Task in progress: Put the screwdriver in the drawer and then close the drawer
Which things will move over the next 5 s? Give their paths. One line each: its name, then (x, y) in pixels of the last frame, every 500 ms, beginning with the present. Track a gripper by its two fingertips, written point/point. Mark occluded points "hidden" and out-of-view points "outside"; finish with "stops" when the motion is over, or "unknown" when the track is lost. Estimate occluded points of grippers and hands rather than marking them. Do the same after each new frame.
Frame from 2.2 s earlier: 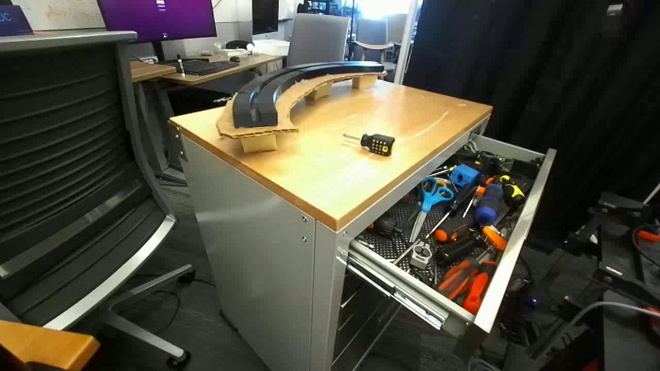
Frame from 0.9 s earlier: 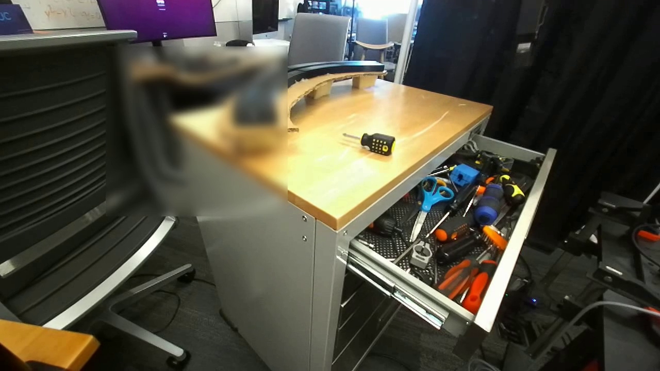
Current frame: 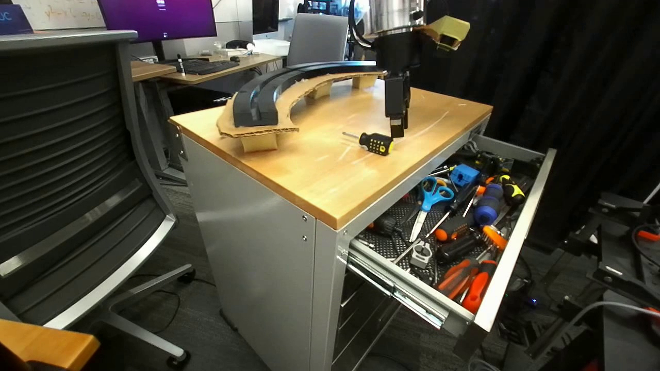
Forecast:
stubby black and yellow screwdriver: (371, 142) (383, 143) (385, 141) (386, 140) (401, 137) (451, 142) (482, 159) (473, 175) (467, 210) stops
gripper: (403, 129)/(399, 141) (395, 132)/(393, 143) (387, 130)/(383, 142) (379, 140)/(371, 151) (385, 138)/(382, 143) (447, 142)/(445, 148) (471, 162)/(476, 169) (455, 161)/(470, 170) (482, 150)/(515, 164) (524, 164)/(543, 183) (486, 182)/(486, 192)

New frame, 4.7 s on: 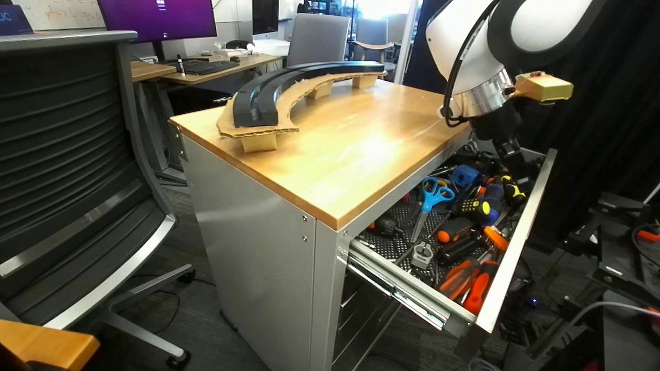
metal tool drawer: (457, 228) (457, 228) (458, 229) (462, 230) (464, 232) (464, 232) (464, 232) (464, 232) (468, 234) (472, 236) (474, 237)
gripper: (517, 173)/(527, 189) (468, 185)/(468, 190) (463, 192)/(462, 197) (472, 190)/(466, 210) (478, 196)/(474, 220) (468, 195)/(467, 202) (458, 186)/(457, 187) (460, 172)/(461, 178) (533, 171)/(538, 184) (555, 200)/(555, 200) (572, 207)/(572, 208)

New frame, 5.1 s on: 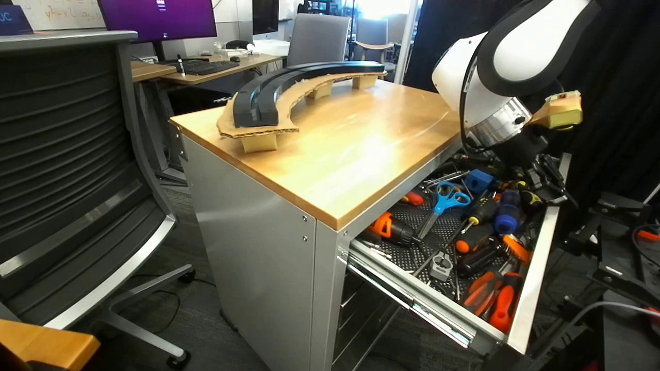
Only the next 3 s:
stubby black and yellow screwdriver: (478, 214) (456, 204) (424, 189) hidden hidden hidden hidden
metal tool drawer: (474, 237) (452, 225) (427, 216) (408, 213) (403, 211) stops
gripper: (571, 208)/(571, 208) (544, 199)/(544, 200) (502, 187)/(502, 188) (463, 179)/(463, 179) (451, 174)/(451, 175) (465, 141)/(454, 151) (494, 68)/(476, 85)

